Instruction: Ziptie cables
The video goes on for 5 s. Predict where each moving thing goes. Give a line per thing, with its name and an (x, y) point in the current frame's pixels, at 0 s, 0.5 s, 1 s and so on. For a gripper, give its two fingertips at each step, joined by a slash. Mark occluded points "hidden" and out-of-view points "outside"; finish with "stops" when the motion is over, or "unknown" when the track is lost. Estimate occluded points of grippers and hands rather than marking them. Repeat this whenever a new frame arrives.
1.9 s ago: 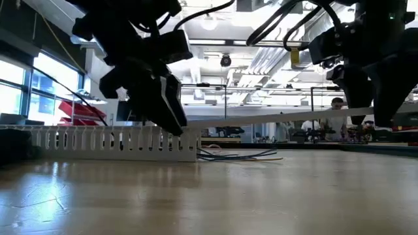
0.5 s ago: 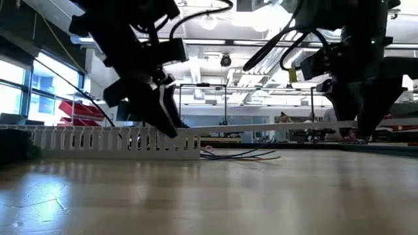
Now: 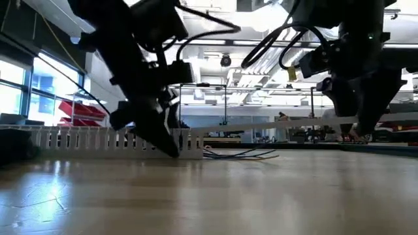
gray slotted cable duct: (103, 143) (103, 143) (103, 142) (103, 143) (103, 143) (103, 143) (103, 143) (103, 143) (103, 143) (109, 143) (114, 143)
long gray duct cover: (313, 122) (317, 108) (317, 106) (319, 106) (320, 102) (325, 97) (326, 96) (324, 93) (325, 90) (340, 91) (336, 67)
bundle of colored wires: (235, 155) (235, 155) (234, 154) (234, 154) (234, 154) (234, 154) (234, 154) (234, 154) (234, 155) (246, 156) (253, 155)
left gripper: (176, 157)/(179, 148) (191, 127)/(194, 119) (186, 138)/(191, 131) (187, 108)/(191, 101) (185, 84)/(190, 78) (176, 87)/(181, 83) (173, 99)/(176, 96) (180, 117)/(182, 114) (174, 144)/(176, 142) (218, 146)/(220, 143) (197, 111)/(199, 109)
right gripper: (362, 136)/(345, 134) (361, 118)/(342, 118) (359, 116)/(340, 116) (349, 117)/(331, 115) (342, 115)/(324, 113) (358, 109)/(338, 109) (360, 108)/(341, 110) (363, 106)/(344, 108) (368, 105)/(349, 106) (404, 102)/(380, 102) (387, 82)/(370, 86)

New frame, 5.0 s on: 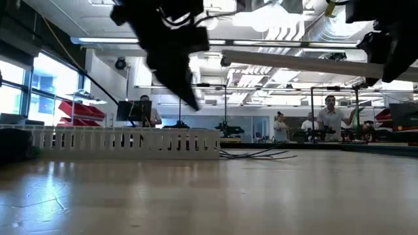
gray slotted cable duct: (114, 143) (117, 143) (120, 143) (123, 142) stops
long gray duct cover: (336, 67) (334, 63) (326, 68) (317, 74) (317, 124) (317, 157) (317, 163) (321, 150) (326, 129) (332, 107) (333, 96)
bundle of colored wires: (253, 155) (255, 155) (259, 155) (263, 155) stops
left gripper: (197, 111)/(199, 109) (189, 135)/(191, 132) (185, 128)/(187, 126) (182, 114)/(184, 112) (184, 93)/(186, 91) (185, 84)/(188, 81) (182, 82)/(185, 79) (180, 85)/(183, 82) (181, 92)/(184, 89) (182, 99)/(185, 96) (204, 113)/(206, 111)
right gripper: (387, 82)/(370, 86) (380, 81)/(364, 86) (379, 88)/(357, 92) (379, 97)/(350, 100) (388, 146)/(356, 143) (395, 153)/(357, 149) (361, 143)/(330, 141) (341, 136)/(316, 134) (344, 122)/(323, 120) (348, 108)/(329, 106) (340, 99)/(324, 96)

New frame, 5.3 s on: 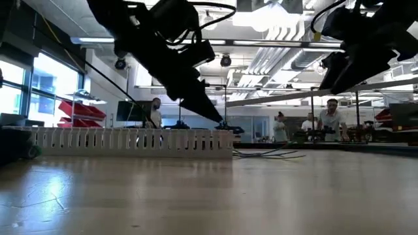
gray slotted cable duct: (124, 142) (124, 142) (121, 142) (117, 142) (114, 142) stops
long gray duct cover: (333, 91) (332, 89) (329, 92) (325, 96) (321, 100) (321, 99) (324, 99) (328, 104) (328, 110) (326, 118) (325, 128)
bundle of colored wires: (264, 155) (264, 155) (260, 155) (255, 155) (250, 155) stops
left gripper: (220, 123)/(223, 120) (220, 143)/(221, 137) (216, 147)/(216, 140) (210, 147)/(211, 140) (205, 147)/(205, 140) stops
right gripper: (334, 94)/(320, 91) (332, 92)/(318, 90) (327, 95)/(314, 93) (321, 99)/(308, 97) (316, 104)/(302, 102) (315, 102)/(302, 100) (322, 101)/(309, 100) (330, 106)/(315, 105) (330, 113)/(314, 112) (327, 121)/(312, 119) (325, 132)/(310, 128)

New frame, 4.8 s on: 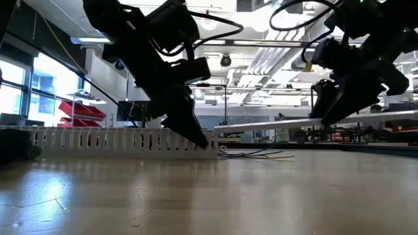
gray slotted cable duct: (113, 142) (113, 142) (113, 142) (114, 142) (114, 142) (111, 142) (107, 142) (102, 142) stops
long gray duct cover: (325, 121) (325, 139) (325, 139) (325, 138) (325, 138) (322, 133) (317, 140) (311, 139) (310, 138) (310, 141) (310, 144)
bundle of colored wires: (250, 155) (250, 155) (250, 155) (251, 155) (251, 155) (247, 155) (242, 155) (235, 155) stops
left gripper: (205, 148)/(205, 140) (204, 148)/(205, 140) (208, 145)/(210, 138) (212, 141)/(214, 136) (221, 125)/(223, 121) (217, 133)/(221, 129) (217, 131)/(220, 128) (205, 136)/(210, 132) (202, 137)/(206, 133) stops
right gripper: (325, 125)/(310, 122) (326, 142)/(312, 138) (327, 142)/(313, 137) (328, 142)/(313, 137) (329, 142)/(314, 137) (323, 135)/(310, 132) (318, 143)/(305, 139) (311, 142)/(298, 138) (308, 141)/(296, 137) (319, 125)/(305, 125) (341, 120)/(326, 121)

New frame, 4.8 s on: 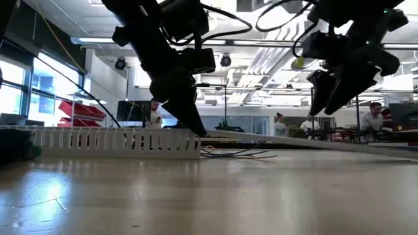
left gripper: (202, 137)/(206, 133) (203, 139)/(207, 135) (203, 140)/(207, 136) (203, 142)/(207, 138) (203, 142)/(207, 138) (203, 142)/(207, 138) (195, 138)/(199, 134) (185, 135)/(189, 131) (178, 124)/(181, 121) (160, 123)/(165, 119) (137, 140)/(146, 133)
right gripper: (328, 114)/(312, 116) (360, 129)/(348, 128) (392, 143)/(385, 141) (417, 155)/(414, 151) (417, 155)/(411, 151) (416, 155)/(410, 151) (416, 155)/(410, 151) (408, 153)/(403, 151) (376, 142)/(373, 140) (336, 134)/(329, 130) (308, 150)/(293, 142)

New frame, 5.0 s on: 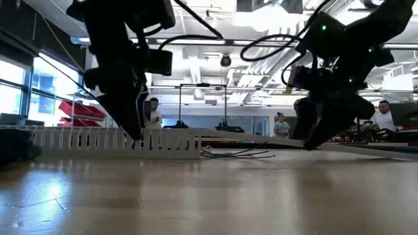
gray slotted cable duct: (101, 142) (103, 142) (103, 142) (102, 142) (101, 142) (103, 142) (105, 142) (109, 143) (114, 143) (117, 143) (118, 142)
long gray duct cover: (307, 144) (308, 144) (310, 136) (308, 131) (306, 127) (307, 127) (308, 128) (311, 130) (315, 132) stops
bundle of colored wires: (233, 155) (235, 155) (236, 155) (235, 155) (234, 155) (237, 155) (240, 155) (245, 155) (252, 155) stops
left gripper: (137, 140)/(146, 133) (140, 152)/(148, 142) (154, 160)/(157, 149) (164, 152)/(166, 144) (173, 145)/(176, 138) (163, 150)/(167, 141) (153, 154)/(158, 144) (154, 156)/(159, 146) (162, 155)/(165, 146) (166, 157)/(170, 150) (183, 133)/(188, 128)
right gripper: (308, 150)/(293, 142) (313, 156)/(298, 153) (317, 147)/(303, 144) (314, 142)/(301, 141) (312, 136)/(300, 138) (314, 138)/(302, 139) (317, 140)/(304, 140) (322, 141)/(308, 141) (330, 142)/(314, 143) stops

